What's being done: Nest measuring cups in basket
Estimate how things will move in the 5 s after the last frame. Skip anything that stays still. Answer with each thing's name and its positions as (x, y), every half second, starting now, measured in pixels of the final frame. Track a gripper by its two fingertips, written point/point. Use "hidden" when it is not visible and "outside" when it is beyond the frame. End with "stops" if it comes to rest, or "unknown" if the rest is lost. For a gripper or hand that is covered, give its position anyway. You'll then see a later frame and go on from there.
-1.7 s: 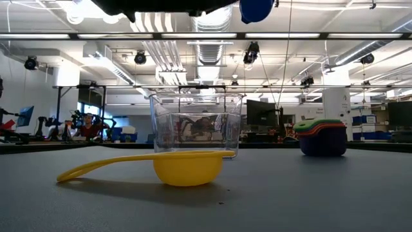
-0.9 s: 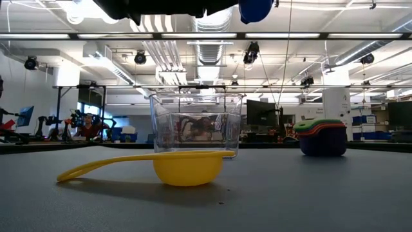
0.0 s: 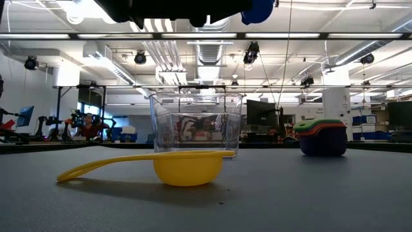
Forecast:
blue measuring cup: (257, 9) (262, 84) (265, 145) (261, 148) (261, 148) (261, 148) (261, 148) (261, 148) (260, 148) (266, 139) (276, 125)
robot's left gripper: (250, 2)/(251, 3) outside/(251, 1) outside outside outside outside stops
robot's right gripper: outside outside outside (298, 20)/(302, 25) (261, 67)/(262, 72) (262, 103)/(267, 109) (261, 125)/(267, 127) (265, 147)/(270, 146) (263, 150)/(267, 151) (261, 153)/(262, 154) (260, 127)/(260, 127)

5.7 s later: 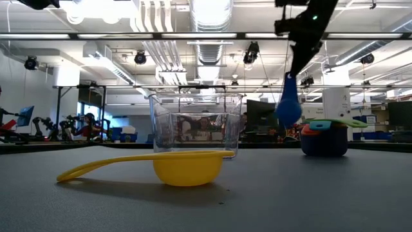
blue measuring cup: (289, 104) (303, 96) (310, 93) (308, 99) (310, 100) (313, 109) (318, 123) stops
stack of multicolored measuring cups: (326, 136) (326, 136) (323, 134) (317, 132) (315, 134) stops
robot's left gripper: outside outside outside outside outside outside outside outside (242, 15)/(242, 15) (276, 63)/(277, 63) (276, 93)/(276, 93)
robot's right gripper: (290, 77)/(290, 77) (308, 47)/(308, 47) (319, 71)/(319, 71) (319, 75)/(319, 75) (328, 86)/(325, 83) (322, 77)/(318, 74) (319, 74)/(316, 74) (319, 72)/(319, 73) (329, 107)/(329, 107) (335, 109)/(335, 109) (337, 125)/(337, 125)

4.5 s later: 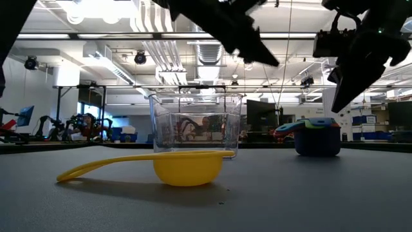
blue measuring cup: (318, 123) (318, 123) (318, 123) (317, 123) (314, 123) (312, 123) stops
robot's left gripper: (276, 63)/(277, 63) (276, 93)/(276, 93) (281, 88)/(283, 88) (292, 95)/(295, 95) (281, 112)/(283, 112) (279, 117)/(281, 118) (280, 87)/(282, 87) (248, 48)/(248, 48) (163, 52)/(160, 50) (127, 69)/(119, 61) (147, 121)/(128, 113)
robot's right gripper: (335, 109)/(335, 109) (337, 125)/(337, 125) (332, 127)/(332, 127) (331, 127)/(331, 127) (326, 127)/(326, 127) (312, 120)/(312, 120) (305, 81)/(305, 81) (289, 42)/(289, 42) (292, 1)/(292, 1) outside outside

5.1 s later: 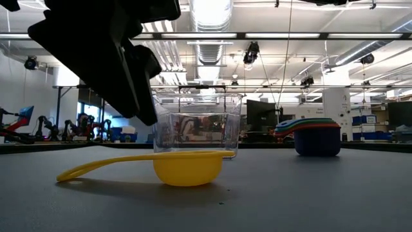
yellow measuring cup: (169, 166) (169, 166) (169, 166) (171, 166) (178, 164) (180, 161) (183, 162) (186, 162) (186, 154) (198, 96) (230, 56)
robot's left gripper: (150, 123)/(132, 115) (146, 139)/(126, 131) (144, 158)/(123, 155) (141, 164)/(123, 164) (138, 165)/(126, 164) (137, 164)/(128, 162) (155, 156)/(140, 159) (162, 170)/(151, 178) (159, 171)/(152, 176) (162, 115)/(155, 114) (212, 62)/(214, 57)

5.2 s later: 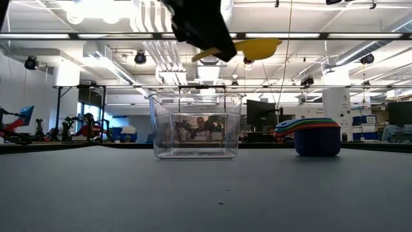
yellow measuring cup: (248, 49) (264, 39) (281, 25) (298, 49) (307, 60) (311, 88) (309, 106) (306, 121) stops
robot's left gripper: (227, 61)/(231, 56) (248, 54)/(254, 48) (263, 33)/(270, 28) (281, 60)/(290, 55) (293, 71)/(304, 66) (292, 96)/(304, 94) (290, 109)/(303, 109) (290, 112)/(305, 112) (307, 74)/(321, 73) (277, 66)/(283, 66) (237, 31)/(240, 27)

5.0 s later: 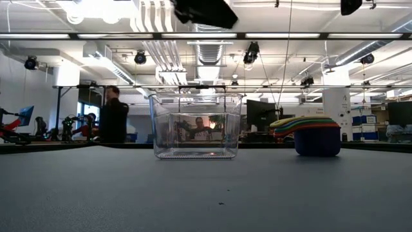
robot's left gripper: (237, 31)/(240, 27) (192, 3)/(194, 0) outside outside outside stops
robot's right gripper: outside (295, 13)/(295, 13) (317, 58)/(317, 58) (336, 77)/(336, 77) (330, 91)/(329, 91) (319, 90)/(310, 90) (327, 123)/(314, 117) (333, 136)/(319, 128) (336, 142)/(324, 133) (327, 141)/(318, 134) (328, 145)/(319, 137)

